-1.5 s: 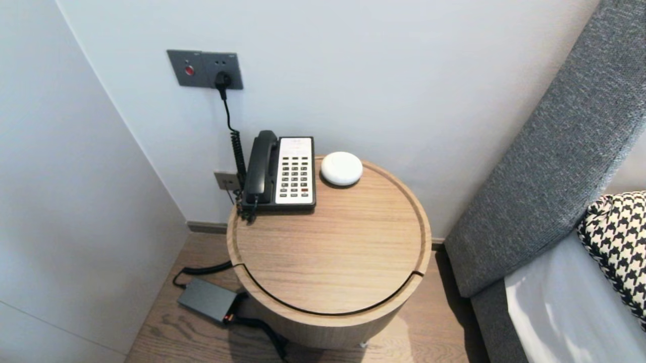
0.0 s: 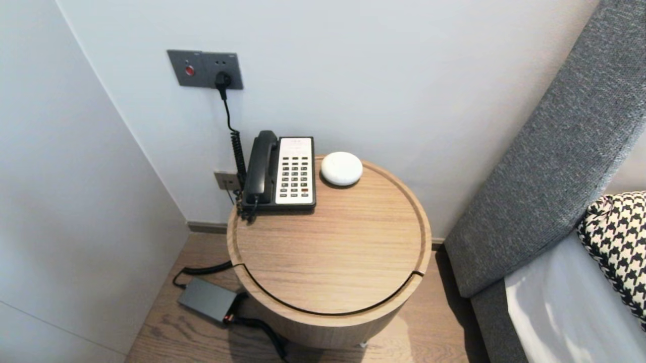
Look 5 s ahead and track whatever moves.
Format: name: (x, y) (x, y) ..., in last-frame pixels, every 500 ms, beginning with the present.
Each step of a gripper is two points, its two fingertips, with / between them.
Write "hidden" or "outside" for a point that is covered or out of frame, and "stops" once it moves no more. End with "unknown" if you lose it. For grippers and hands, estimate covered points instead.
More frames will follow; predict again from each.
robot's left gripper: outside outside outside outside outside (75, 272)/(77, 272) (184, 308)/(185, 308) (265, 280)/(266, 279) (271, 291)/(272, 291) (274, 300)/(275, 300) (276, 312)/(277, 312)

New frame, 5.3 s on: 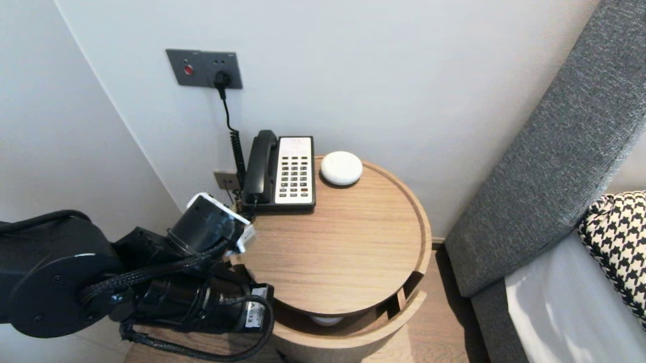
wooden drawer with curved front: (328, 314) (327, 334) (327, 347) (326, 355) stops
white round jar: (326, 305) (326, 335) (326, 354) (326, 360) (325, 362) hidden (327, 362) stops
robot's left gripper: (271, 321)/(273, 321) (265, 341)/(266, 341) outside outside outside outside outside outside outside outside outside

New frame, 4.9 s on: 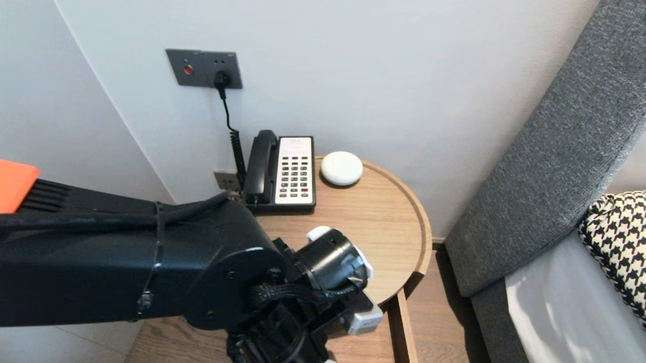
robot's left gripper: outside outside outside (312, 358)/outside (315, 352)/outside (316, 362)/outside outside outside outside stops

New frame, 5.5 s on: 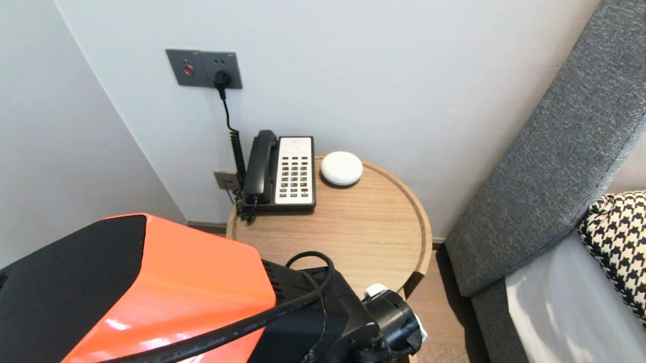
white round jar: hidden hidden hidden hidden (337, 355) (313, 321) (289, 292) (285, 283) (286, 278) (288, 272) (288, 270)
robot's left gripper: outside outside outside (334, 346)/outside (331, 325)/outside (308, 287)/(351, 326) (279, 266)/(320, 290) (275, 267)/(315, 284) (276, 264)/(315, 279) (277, 259)/(316, 273) (275, 255)/(321, 271)

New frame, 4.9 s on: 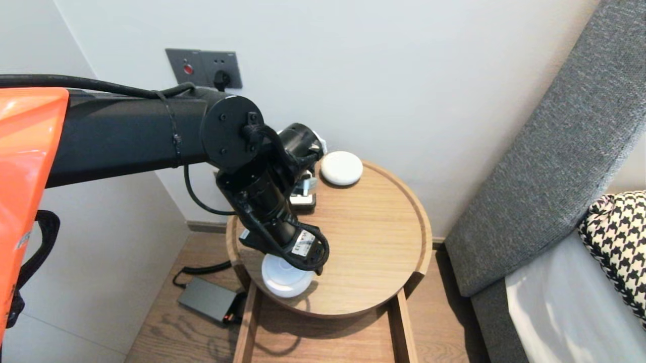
wooden drawer with curved front: (326, 360) (326, 360) (326, 360) (326, 360) (326, 360) (326, 360) (326, 360) (326, 360) (326, 357) (326, 353) (327, 343)
robot's left gripper: (275, 256)/(320, 272) (267, 238)/(320, 253) (218, 236)/(254, 246) outside outside outside outside outside outside outside outside

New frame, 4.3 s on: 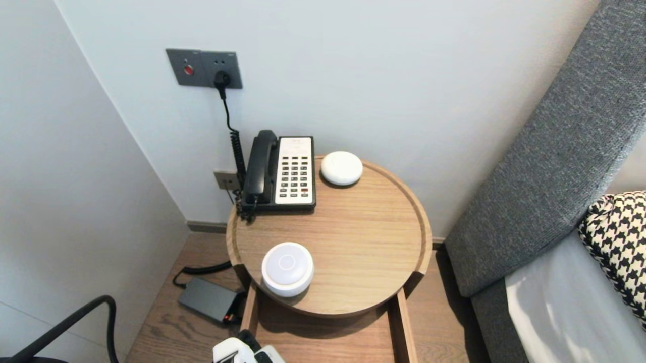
wooden drawer with curved front: (326, 356) (326, 346) (327, 337) (327, 328) (328, 321) (328, 313) (328, 303) (328, 297) stops
robot's left gripper: outside outside outside outside outside (288, 349)/(290, 349) (292, 336)/(293, 337) (291, 323)/(292, 324) (291, 321)/(292, 322) (275, 333)/(276, 334) (208, 336)/(209, 337)

